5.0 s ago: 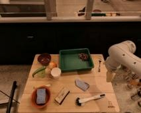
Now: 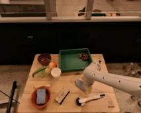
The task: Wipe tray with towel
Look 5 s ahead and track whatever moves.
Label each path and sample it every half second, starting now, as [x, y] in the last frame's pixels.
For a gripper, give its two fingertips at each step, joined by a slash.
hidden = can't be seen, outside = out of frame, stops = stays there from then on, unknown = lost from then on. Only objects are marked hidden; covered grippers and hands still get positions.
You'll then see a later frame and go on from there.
robot's right gripper: [88, 94]/[82, 80] [87, 93]/[82, 80] [87, 93]/[81, 79] [87, 93]/[81, 79] [87, 93]/[81, 79] [87, 93]/[80, 79] [87, 93]/[80, 79] [87, 92]/[80, 79] [86, 91]/[81, 81] [84, 88]/[83, 84] [84, 87]/[84, 86]

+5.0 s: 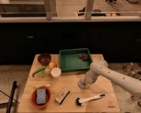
grey-blue towel: [83, 84] [82, 82] [81, 80] [80, 77] [80, 75] [79, 73] [78, 70] [77, 68] [76, 66] [76, 63] [75, 61]
robot's right gripper: [84, 87]/[84, 86] [85, 82]/[84, 81] [84, 77]/[83, 76] [82, 72]/[81, 71] [80, 69]/[80, 68] [79, 67]/[78, 67] [77, 66]/[77, 66] [77, 65]/[76, 64] [76, 65]/[76, 64] stops

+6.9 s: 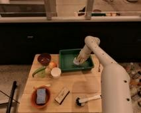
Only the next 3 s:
grey-blue towel: [77, 62] [77, 62] [75, 63] [77, 63] [78, 62] [75, 62] [73, 64]
robot's right gripper: [79, 64]/[78, 63] [79, 65]/[78, 64] [77, 66]/[76, 65] [80, 67]/[79, 66] [81, 64]/[80, 63] [76, 64]/[75, 64] [77, 68]/[76, 67]

